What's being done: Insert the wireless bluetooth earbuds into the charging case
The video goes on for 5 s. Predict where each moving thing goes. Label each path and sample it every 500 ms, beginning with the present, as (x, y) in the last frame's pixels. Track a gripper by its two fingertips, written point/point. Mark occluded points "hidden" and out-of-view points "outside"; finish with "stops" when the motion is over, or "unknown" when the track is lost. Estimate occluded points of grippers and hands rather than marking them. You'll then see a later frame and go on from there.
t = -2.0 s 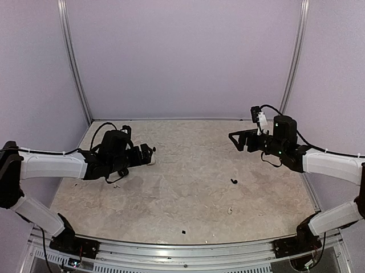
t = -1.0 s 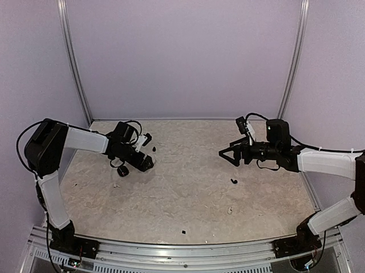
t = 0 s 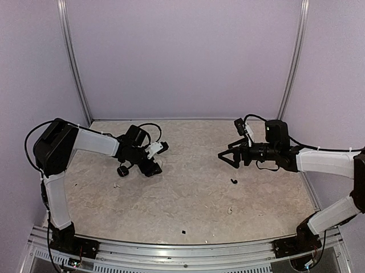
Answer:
white charging case: (157, 164) (159, 166) (169, 170) (177, 175) (181, 179) hidden hidden (191, 163) (190, 144) stops
robot's left gripper: (153, 161)/(160, 172) (155, 163)/(160, 172) (165, 168)/(170, 177) (174, 172)/(178, 180) (180, 178)/(183, 186) (183, 185)/(186, 192) (183, 186)/(187, 193) (175, 153)/(182, 171) (163, 132)/(170, 158) (182, 138)/(185, 162) (189, 144)/(190, 155)
robot's right gripper: (219, 156)/(228, 147) (219, 156)/(228, 148) (219, 164)/(228, 150) (203, 191)/(207, 170) (195, 195)/(196, 176) (189, 194)/(188, 181) (190, 192)/(189, 186) (194, 173)/(195, 166) (194, 147)/(196, 140) (194, 145)/(194, 137) (193, 147)/(193, 140)

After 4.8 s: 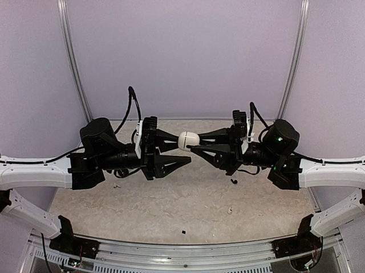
white charging case: (189, 142) (189, 144) (188, 146) (187, 154) (187, 158) (188, 158) (188, 156) (188, 157) (190, 157) (194, 147) (193, 146)
robot's left gripper: (188, 142)/(190, 159) (189, 146)/(190, 154) (185, 147)/(186, 154) (181, 158)/(182, 164) (184, 161)/(184, 167) (179, 154)/(181, 169) (179, 147)/(181, 163) (178, 143)/(181, 157) (164, 128)/(171, 143) (162, 128)/(167, 151) (184, 148)/(185, 164)
robot's right gripper: (193, 147)/(193, 139) (194, 150)/(194, 139) (195, 147)/(196, 130) (191, 161)/(192, 146) (190, 163)/(191, 153) (190, 161)/(191, 154) (191, 158)/(192, 151) (192, 159)/(193, 152) (193, 160)/(194, 153) (198, 149)/(198, 143) (198, 147)/(197, 141)

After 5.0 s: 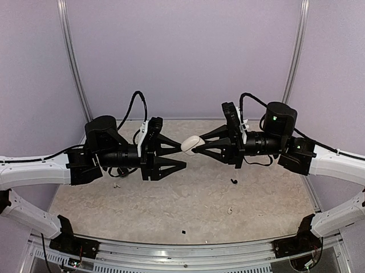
white charging case: (193, 146) (193, 146) (194, 147) (195, 149) (195, 151) (196, 152) (196, 151) (196, 151) (199, 151) (201, 149) (201, 149)
robot's left gripper: (184, 148)/(185, 164) (188, 146)/(190, 157) (189, 148)/(190, 155) (191, 150)/(192, 156) (192, 153)/(193, 159) (191, 144)/(193, 159) (188, 140)/(191, 154) (182, 132)/(186, 146) (178, 129)/(184, 144) (182, 133)/(185, 149) (189, 134)/(193, 146)
robot's right gripper: (198, 147)/(197, 141) (197, 148)/(197, 142) (199, 157)/(199, 144) (199, 162)/(199, 150) (198, 161)/(198, 154) (198, 160)/(198, 154) (198, 160)/(198, 154) (199, 163)/(198, 157) (203, 163)/(202, 157) stops

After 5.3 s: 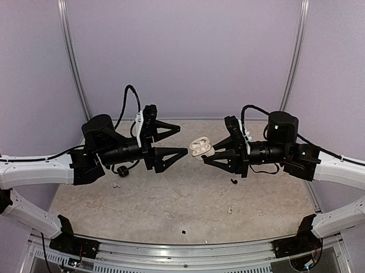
white charging case: (202, 148) (222, 139) (229, 141) (230, 141) (234, 137) (238, 135) (239, 135) (238, 135) (237, 135) (236, 136) (234, 137)
robot's left gripper: (178, 128)/(186, 150) (161, 134)/(173, 152) (184, 169)/(195, 189) (205, 188)/(213, 205) (222, 202)/(228, 217) (226, 208)/(232, 221) (222, 202)/(228, 212) (213, 199)/(218, 207) (221, 200)/(226, 209) (223, 198)/(228, 205) (204, 201)/(206, 205)
robot's right gripper: (205, 159)/(205, 153) (224, 151)/(225, 145) (231, 153)/(231, 145) (231, 152)/(231, 145) (235, 146)/(236, 139) stops

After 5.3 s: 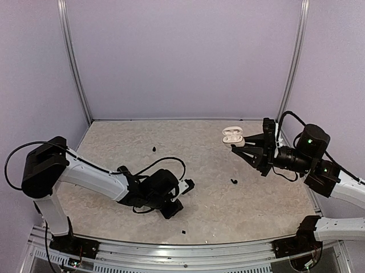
white charging case: (233, 137) (233, 138) (232, 138) (232, 140) (232, 140) (231, 141) (230, 141) (230, 142) (229, 142) (226, 139) (221, 134)
white earbud: hidden hidden (163, 212) (161, 212) (160, 213) (160, 213) (160, 213) (160, 213) (166, 193) (169, 146) (177, 124)
robot's left gripper: (179, 205)/(181, 208) (160, 204)/(167, 211) (160, 201)/(166, 206) (160, 208)/(164, 211) (161, 208)/(164, 211) (159, 206)/(165, 211) (159, 208)/(164, 212) (160, 210)/(164, 213) (165, 195)/(168, 197) (167, 140)/(169, 142) (176, 122)/(179, 124)
robot's right gripper: (233, 148)/(235, 142) (232, 149)/(234, 142) (232, 149)/(233, 142) (232, 151)/(233, 144) (232, 151)/(234, 144) (231, 152)/(233, 145) (231, 152)/(232, 145) (231, 152)/(232, 146) (229, 153)/(231, 146) (225, 149)/(226, 142) (218, 147)/(219, 140)

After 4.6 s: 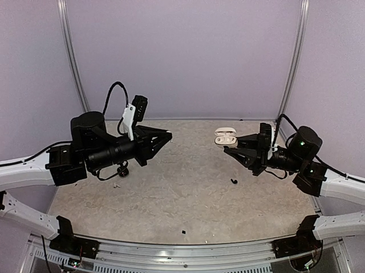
white charging case: (226, 138) (219, 134) (214, 132) (213, 132) (212, 132) (211, 132) (211, 132) (212, 132) (213, 132) (212, 140) (210, 150)
white earbud: (170, 135) (180, 124) (192, 126) (197, 128) (198, 128) (199, 128) (200, 128) (201, 129) (202, 131) (200, 141) (198, 152)
robot's left gripper: (168, 133)/(170, 135) (180, 123)/(183, 125) (189, 121)/(192, 124) (195, 126)/(198, 128) (197, 124)/(200, 127) (198, 126)/(201, 128) (199, 124)/(202, 127) (199, 126)/(203, 129) (193, 125)/(206, 140) (170, 121)/(185, 152) (173, 128)/(186, 160)
robot's right gripper: (225, 149)/(227, 141) (216, 147)/(217, 140) (212, 144)/(214, 138) (210, 144)/(212, 138) (209, 145)/(211, 139) (209, 144)/(210, 138) (209, 143)/(211, 137) (210, 143)/(212, 137) (211, 143)/(213, 137) (211, 156)/(211, 149) (211, 164)/(209, 156)

